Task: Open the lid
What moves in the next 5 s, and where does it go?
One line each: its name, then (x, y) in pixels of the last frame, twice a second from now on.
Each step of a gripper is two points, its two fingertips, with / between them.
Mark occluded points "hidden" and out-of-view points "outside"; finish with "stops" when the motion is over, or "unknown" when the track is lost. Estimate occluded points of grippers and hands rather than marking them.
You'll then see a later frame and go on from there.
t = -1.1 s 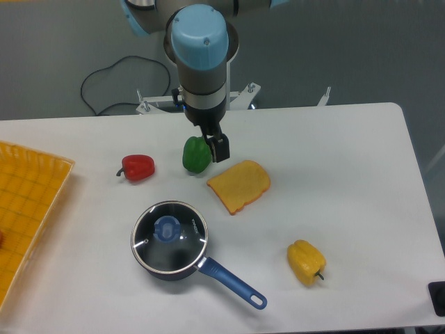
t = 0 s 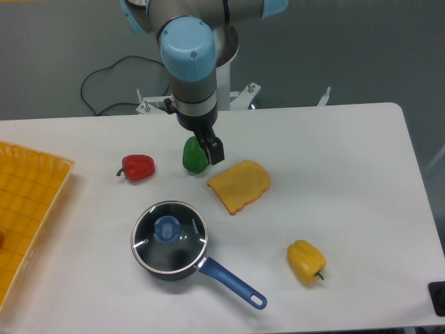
gripper: (212, 160)/(192, 128) (209, 159)/(186, 129) (203, 173)/(173, 149) (192, 198)/(173, 166) (172, 227)/(163, 191) (163, 241)/(156, 205) (162, 242)/(154, 206) (165, 244)/(157, 208) (170, 245)/(161, 210) (171, 245)/(162, 213) (174, 240)/(168, 221)

